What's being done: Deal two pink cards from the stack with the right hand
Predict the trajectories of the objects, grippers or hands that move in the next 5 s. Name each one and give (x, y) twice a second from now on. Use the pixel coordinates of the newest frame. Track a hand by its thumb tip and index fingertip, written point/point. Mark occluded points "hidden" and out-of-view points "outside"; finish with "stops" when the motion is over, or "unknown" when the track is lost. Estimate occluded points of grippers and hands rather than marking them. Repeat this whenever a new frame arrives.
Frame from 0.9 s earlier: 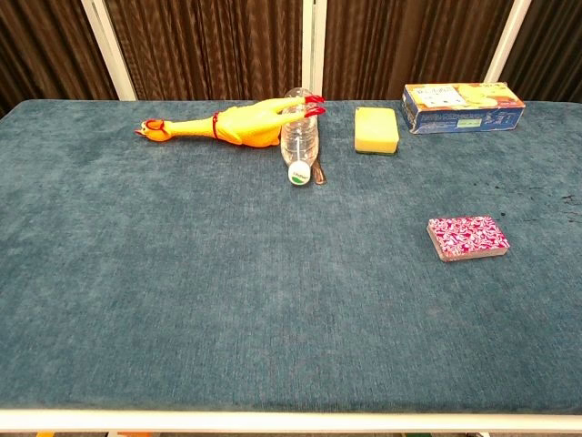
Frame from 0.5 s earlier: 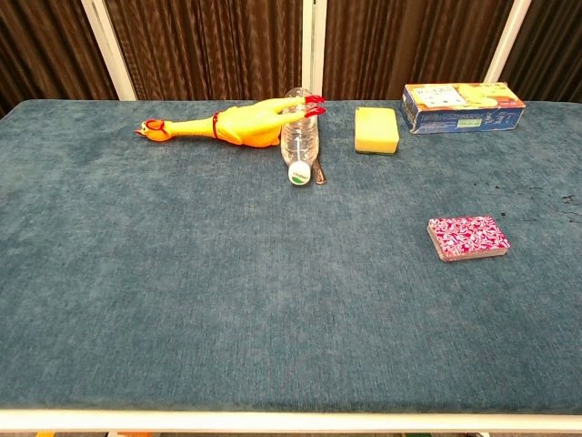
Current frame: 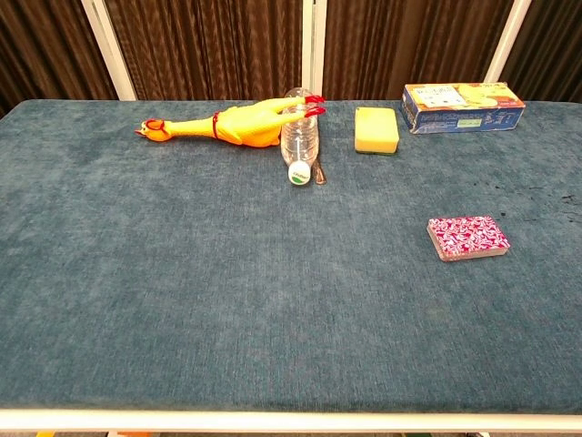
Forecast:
pink patterned card: (468, 235) (468, 235) (468, 235) (468, 235) (468, 235) (468, 235) (467, 235) (465, 231) (425, 222) (366, 233) (346, 243)
right hand: outside (580, 228)/(556, 173) (517, 247)/(470, 189) (497, 256)/(451, 204) (483, 259)/(443, 214) (479, 259)/(440, 217) (478, 256)/(446, 218) (475, 251)/(444, 212) (438, 243)/(404, 202) (378, 252)/(346, 212) (355, 262)/(324, 222)

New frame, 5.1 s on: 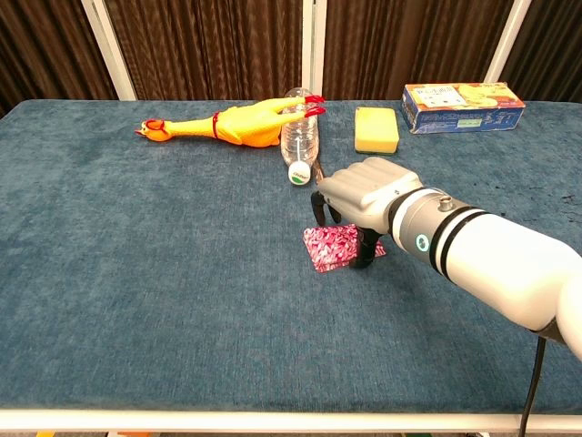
pink patterned card: hidden hidden (467, 239) (467, 239) (467, 239) (467, 239) (467, 233) (457, 207) (420, 188) (402, 192) (402, 193)
right hand: (353, 264)/(321, 224) (358, 259)/(308, 195) (466, 220)/(415, 163) (495, 258)/(444, 207) (484, 258)/(441, 215) (478, 259)/(444, 221) (478, 252)/(445, 215) (467, 225)/(436, 188) (430, 205)/(400, 173) (411, 208)/(382, 178) (435, 202)/(399, 157)

